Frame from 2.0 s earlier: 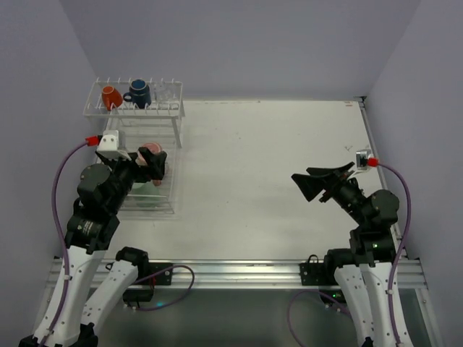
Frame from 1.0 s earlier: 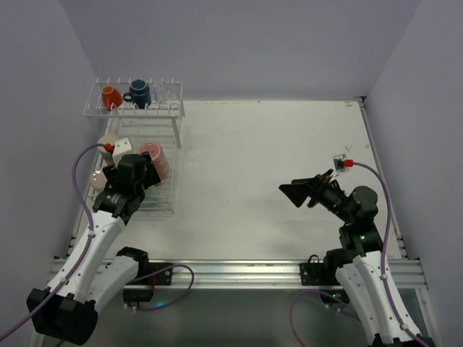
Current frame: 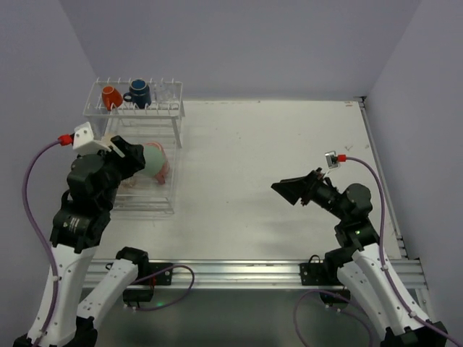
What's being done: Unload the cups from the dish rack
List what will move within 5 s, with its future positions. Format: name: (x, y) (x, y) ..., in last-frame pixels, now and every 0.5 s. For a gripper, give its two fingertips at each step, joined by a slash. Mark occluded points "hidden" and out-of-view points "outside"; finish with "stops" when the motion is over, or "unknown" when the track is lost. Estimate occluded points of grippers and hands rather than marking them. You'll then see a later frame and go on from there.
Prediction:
light green cup: (150, 160) (193, 162) (204, 166) (216, 160) (265, 150) (314, 141) (319, 140) (319, 140) hidden hidden (319, 140)
robot's left gripper: (122, 155)/(141, 147) (181, 150)/(190, 154) (192, 156)/(196, 163) (189, 154)/(200, 162) (166, 170)/(188, 178) (172, 178)/(193, 188) (169, 177)/(191, 185) (163, 173)/(187, 177) (142, 161)/(169, 155) (136, 161)/(162, 154) (138, 156)/(164, 150)
robot's right gripper: (272, 184)/(279, 182) (247, 180)/(248, 174) (224, 167)/(225, 163) (218, 156)/(218, 156) (298, 116)/(298, 116) (309, 135)/(310, 135) (308, 137)/(310, 136) (301, 131)/(324, 131) (288, 138)/(312, 139) (270, 147)/(291, 144) (265, 150)/(285, 145)

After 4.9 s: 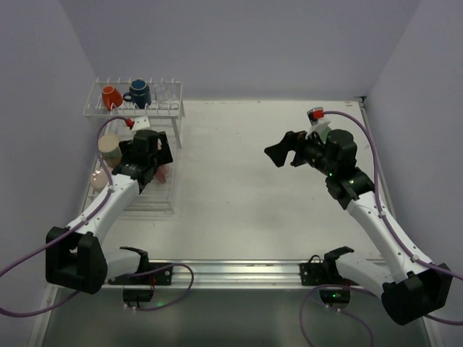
pink patterned mug: (154, 161) (156, 157) (154, 161) (151, 163) (174, 159) (195, 160) (208, 159) (221, 162) (248, 143) (277, 140) (284, 140)
robot's left gripper: (138, 159)/(163, 153) (139, 151)/(164, 145) (137, 159)/(161, 153) (130, 161)/(156, 154) (149, 156)/(172, 154) (176, 150)/(190, 154) (187, 152)/(197, 159) (189, 155)/(200, 163) (170, 152)/(191, 162) (172, 170)/(193, 181) (167, 169)/(190, 178)
robot's right gripper: (266, 149)/(286, 144) (263, 152)/(282, 146) (260, 154)/(279, 147) (232, 165)/(247, 159) (215, 163)/(223, 165) (211, 161)/(214, 164) (211, 160)/(210, 161) (219, 160)/(220, 160) (231, 139)/(233, 139) (269, 143)/(270, 142) (273, 141)/(275, 141)

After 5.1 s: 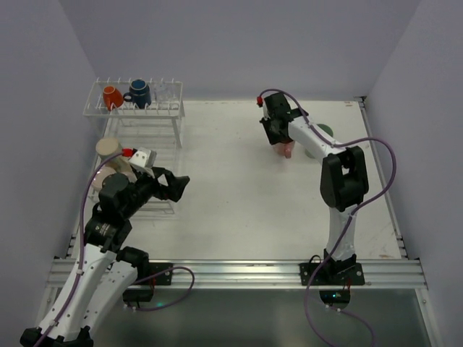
glossy pale pink mug with dark interior: (111, 181) (111, 181) hidden (111, 181) (111, 181) (111, 181) (113, 181) (120, 176) (137, 161) (186, 158) (201, 166)
robot's left gripper: (166, 169)/(189, 178) (155, 169)/(180, 174) (120, 157)/(149, 151) (105, 180)/(131, 167) (90, 187)/(113, 170) (93, 187)/(116, 171) (95, 185)/(116, 170) (95, 184)/(117, 169) (104, 164)/(128, 151) (169, 146)/(182, 149) (185, 153)/(192, 166)
robot's right gripper: (275, 141)/(276, 141) (276, 144)/(281, 143) (270, 127)/(295, 122) (267, 150)/(290, 146) (261, 152)/(282, 146) (256, 156)/(277, 147) (256, 156)/(276, 147) (254, 156)/(274, 146) (253, 157)/(273, 149) (244, 168)/(252, 167) (224, 167)/(223, 167)

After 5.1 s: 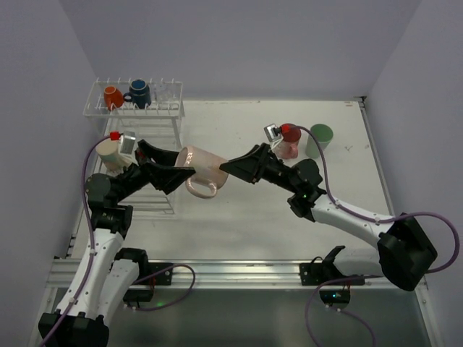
glossy pale pink mug with dark interior: (203, 168) (207, 168) (220, 157) (241, 141) (252, 138) stops
robot's left gripper: (187, 155)/(193, 168) (188, 159)/(195, 172) (163, 145)/(183, 155) (153, 159)/(176, 164) (154, 161)/(178, 165) (148, 162)/(173, 163) (135, 162)/(161, 159) (113, 162)/(140, 150) (103, 161)/(128, 148) (98, 156)/(124, 145) (95, 153)/(120, 143)
robot's right gripper: (220, 166)/(219, 166) (212, 165)/(212, 165) (218, 160)/(219, 159) (232, 137)/(233, 136) (246, 143)/(247, 142) (245, 144)/(246, 143) (244, 138)/(250, 134) (240, 131)/(263, 120) (250, 142)/(272, 131) (246, 143)/(267, 132) (244, 145)/(265, 133)

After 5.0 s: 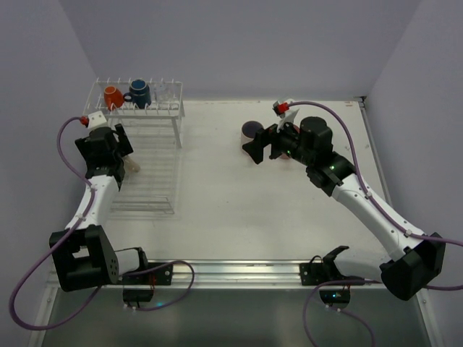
tall cream mug with coral design: (116, 155) (116, 155) (116, 155) (120, 160) (136, 160) (176, 165) (194, 170) (202, 170) (209, 163) (211, 133) (217, 138)
robot's left gripper: (95, 153)/(120, 143) (95, 150)/(120, 141) (98, 151)/(120, 143) (101, 156)/(122, 146) (113, 155)/(133, 146) (156, 154)/(169, 154) (176, 155)/(183, 161) (184, 158)/(189, 164) (157, 143)/(178, 148) (135, 155)/(162, 156) (137, 157)/(164, 158)
robot's right gripper: (244, 145)/(265, 133) (242, 147)/(262, 134) (243, 148)/(262, 135) (241, 147)/(260, 135) (236, 141)/(254, 136) (219, 156)/(226, 159) (213, 160)/(212, 166) (209, 167)/(209, 167) (208, 164)/(209, 164) (199, 127)/(201, 126) (211, 146)/(213, 145)

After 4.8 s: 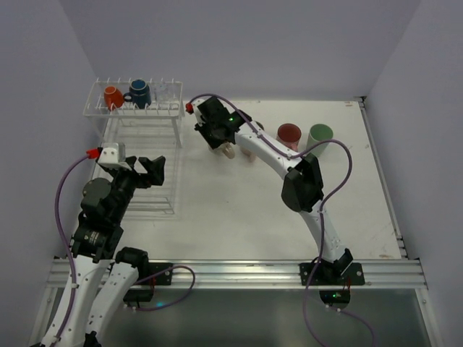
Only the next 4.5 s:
clear glass: (163, 93) (163, 93) (163, 93) (163, 93) hidden hidden hidden hidden hidden (204, 142)
robot's left gripper: (136, 157)/(164, 157) (137, 157)/(164, 158) (137, 156)/(164, 157) (125, 98)/(155, 94) (149, 91)/(176, 87) (153, 96)/(179, 92) (152, 94)/(178, 92) (159, 88)/(173, 87) (159, 75)/(175, 74) (195, 131)/(202, 134)
robot's right gripper: (211, 143)/(213, 142) (211, 148)/(212, 147) (204, 145)/(216, 132) (218, 136)/(240, 119) (240, 154)/(261, 141) (240, 152)/(260, 139) (237, 153)/(257, 140) (235, 154)/(254, 142) (235, 154)/(253, 147) (246, 166)/(252, 161)

